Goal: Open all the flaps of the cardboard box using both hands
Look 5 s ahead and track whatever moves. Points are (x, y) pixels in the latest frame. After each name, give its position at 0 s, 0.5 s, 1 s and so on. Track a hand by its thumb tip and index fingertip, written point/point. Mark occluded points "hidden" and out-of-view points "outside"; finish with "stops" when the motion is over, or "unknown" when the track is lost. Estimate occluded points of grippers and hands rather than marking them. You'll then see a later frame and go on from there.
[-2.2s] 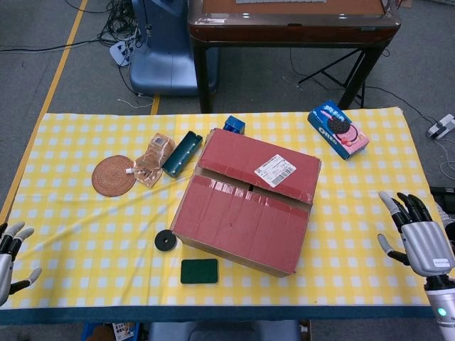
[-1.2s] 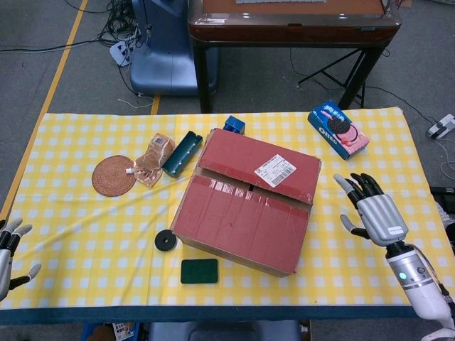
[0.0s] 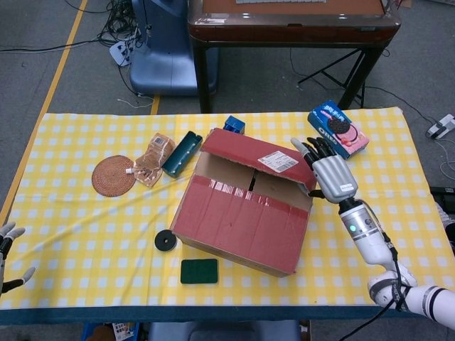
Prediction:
right robot hand: (299, 184)/(292, 139) (312, 146)/(315, 100) (322, 132)/(330, 88) (324, 149)/(326, 110) (325, 180)/(313, 150) (321, 205)/(296, 197) (313, 207)/(291, 202) (308, 208)/(286, 202) (312, 211)/(284, 206) (307, 229)/(282, 223) (300, 256)/(277, 245)

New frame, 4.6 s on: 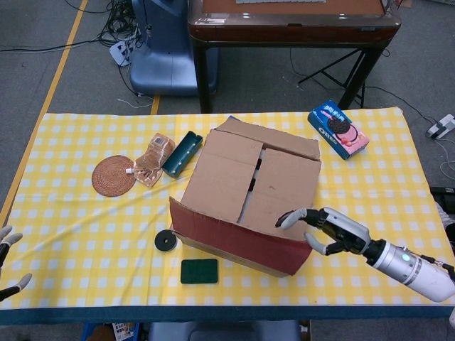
left robot hand: (31, 274)/(22, 235) (31, 275)/(23, 235) (50, 264)/(47, 224) (79, 253)/(83, 215) (143, 243)/(163, 211) (194, 251)/(217, 233) (222, 253)/(244, 238) (231, 252)/(245, 237) (234, 251)/(242, 236) (230, 246)/(237, 232) (215, 237)/(225, 220)
right robot hand: (306, 234)/(282, 227) (299, 262)/(275, 249) (306, 255)/(287, 233) (319, 245)/(306, 215) (346, 229)/(341, 198) (352, 229)/(347, 196) (354, 229)/(351, 197) (356, 230)/(353, 198) (359, 231)/(356, 198) stops

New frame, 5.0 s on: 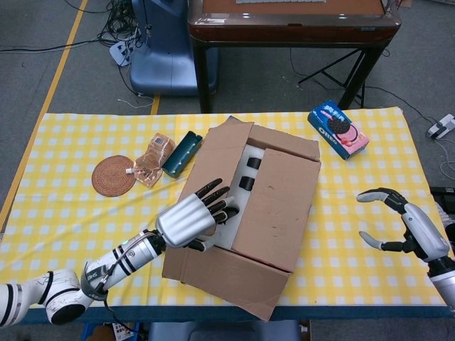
left robot hand: (215, 237)/(225, 220) (203, 216)/(208, 199) (187, 206)/(192, 187) (174, 198)/(177, 178) (166, 194)/(169, 177) (148, 188)/(150, 171) (119, 190)/(116, 171) (102, 199)/(95, 179) (98, 203)/(92, 184) stops
right robot hand: (360, 232)/(358, 199) (360, 229)/(358, 193) (367, 222)/(367, 173) (365, 222)/(365, 173) (367, 223)/(367, 175) (359, 223)/(350, 187) (331, 212)/(311, 195) (284, 200)/(265, 195) (259, 196)/(244, 194) (257, 196)/(245, 194) (262, 197)/(251, 195)

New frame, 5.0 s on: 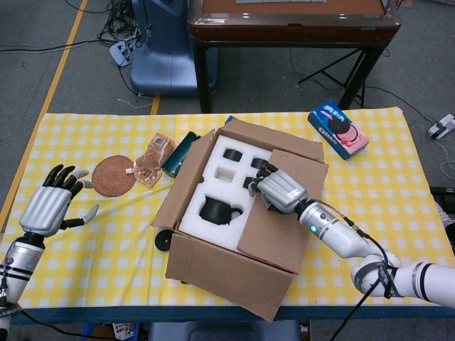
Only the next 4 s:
red cardboard box: (244, 212) (246, 214) (248, 215) (248, 215) (248, 215) (255, 215) stops
left robot hand: (98, 205)/(92, 186) (99, 204)/(93, 185) (99, 203)/(94, 184) (101, 201)/(95, 183) (102, 202)/(96, 183) (103, 202)/(98, 183) (100, 205)/(95, 185) (90, 209)/(87, 186) (69, 227)/(66, 201)
right robot hand: (262, 197)/(251, 195) (271, 190)/(257, 189) (280, 186)/(264, 185) (295, 182)/(277, 181) (316, 183)/(294, 181) (348, 193)/(327, 190) (364, 201)/(343, 197) (372, 212)/(356, 184) (389, 227)/(375, 198)

